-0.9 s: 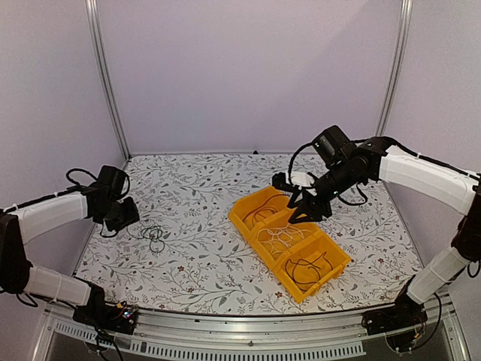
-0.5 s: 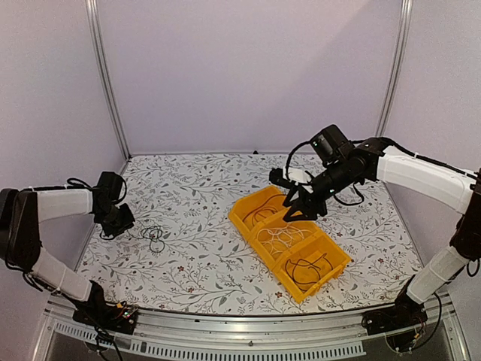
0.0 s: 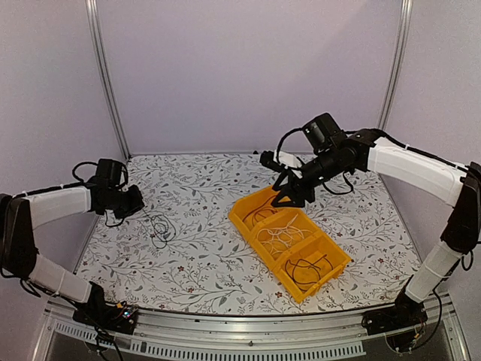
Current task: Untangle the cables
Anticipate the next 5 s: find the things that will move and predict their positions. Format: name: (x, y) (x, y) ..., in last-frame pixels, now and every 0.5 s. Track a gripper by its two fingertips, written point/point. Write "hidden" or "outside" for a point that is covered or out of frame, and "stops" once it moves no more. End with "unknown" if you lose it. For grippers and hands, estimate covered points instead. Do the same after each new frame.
dark green cable: (159, 228) (202, 204) (203, 187) (191, 185) (203, 210) (200, 197) (199, 181) (200, 175) (198, 171) (193, 163) (217, 128)
robot's left gripper: (144, 205)/(144, 205) (176, 153)/(176, 153) (184, 117)/(184, 117) (171, 85)/(172, 85) (140, 19)/(140, 19) (149, 153)/(157, 151) (164, 188)/(176, 189) (174, 194)/(184, 190) (191, 185)/(197, 183) (195, 197)/(195, 197) (194, 203)/(194, 203)
robot's right gripper: (273, 204)/(275, 189) (228, 165)/(233, 149) (202, 173)/(210, 160) (195, 173)/(195, 173) (204, 199)/(204, 198) (200, 183)/(200, 182) (198, 151)/(198, 151) (198, 147)/(198, 147) (198, 148)/(198, 148) (201, 120)/(201, 119) (236, 63)/(236, 63)

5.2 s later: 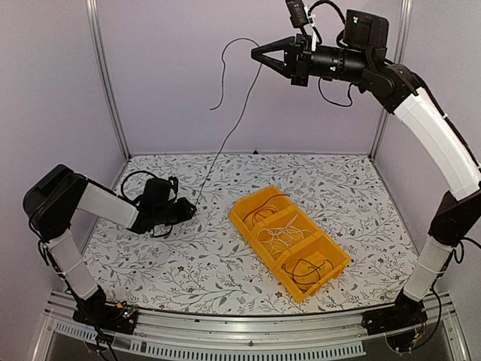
dark green cable: (225, 117) (272, 125) (304, 139) (323, 183) (315, 202) (325, 178) (330, 204) (324, 224) (316, 246) (308, 267) (305, 272)
robot's left gripper: (191, 210)/(195, 208) (188, 216)/(196, 214) (188, 214)/(196, 213) (187, 218)/(195, 216) (188, 218)/(197, 217) (191, 216)/(199, 215) (192, 216)/(200, 215) (192, 216)/(200, 215) (190, 218)/(198, 217) (189, 218)/(197, 217) (186, 220)/(194, 218)
robot's right gripper: (252, 54)/(253, 54) (299, 51)/(299, 51) (344, 92)/(344, 91) (338, 129)/(338, 129) (336, 171)/(336, 171) (352, 135)/(352, 134) (352, 152)/(352, 152) (348, 175)/(348, 174) (331, 218)/(331, 217) (324, 252)/(324, 251) (312, 262)/(312, 259)

